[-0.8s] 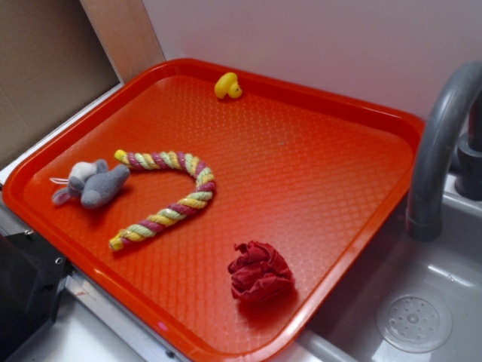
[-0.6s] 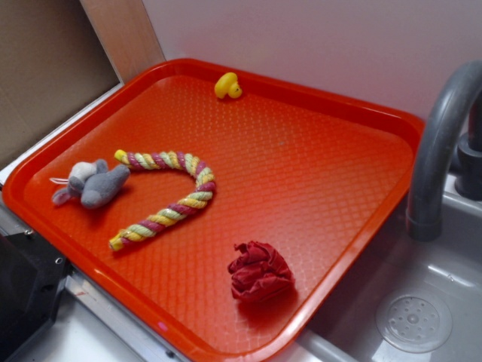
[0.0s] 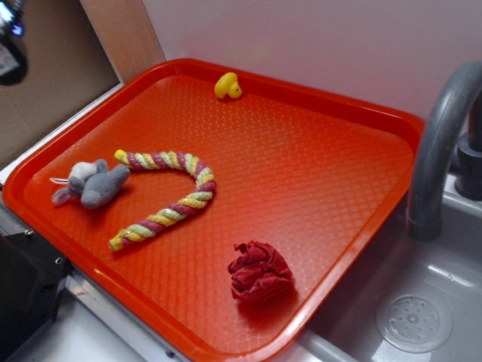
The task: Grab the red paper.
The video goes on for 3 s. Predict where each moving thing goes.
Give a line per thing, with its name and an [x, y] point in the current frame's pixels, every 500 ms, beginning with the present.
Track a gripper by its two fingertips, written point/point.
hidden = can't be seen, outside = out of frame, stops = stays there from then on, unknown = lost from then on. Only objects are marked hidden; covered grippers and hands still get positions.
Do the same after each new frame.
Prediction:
crumpled red paper: [261, 272] [261, 272] [263, 275] [269, 282] [263, 271] [229, 222] [208, 192]
black robot gripper: outside outside [198, 265]/[252, 192] [233, 315]/[286, 246] [235, 308]/[286, 242] [202, 257]/[245, 195] [182, 226]/[220, 167]

